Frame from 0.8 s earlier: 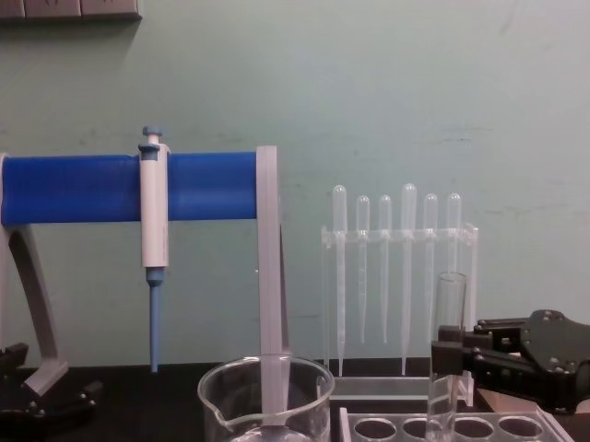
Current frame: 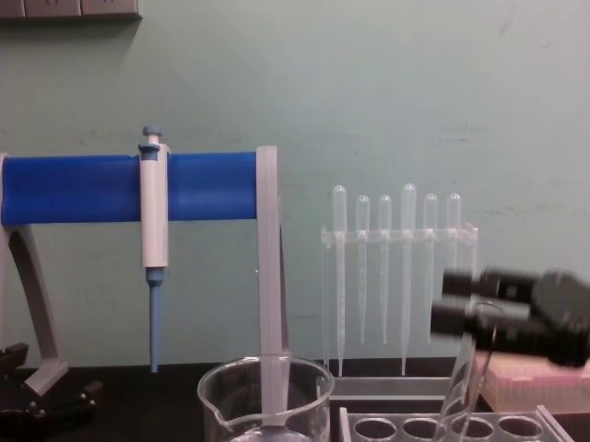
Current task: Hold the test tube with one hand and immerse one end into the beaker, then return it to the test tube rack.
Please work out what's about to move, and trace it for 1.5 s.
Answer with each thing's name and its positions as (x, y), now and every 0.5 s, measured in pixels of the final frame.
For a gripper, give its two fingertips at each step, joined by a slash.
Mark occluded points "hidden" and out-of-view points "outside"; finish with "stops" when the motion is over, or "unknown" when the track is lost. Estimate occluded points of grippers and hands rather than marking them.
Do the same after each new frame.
robot's right gripper: (437, 324)/(447, 289) (497, 192)/(534, 162) (582, 264)/outside (581, 295)/outside

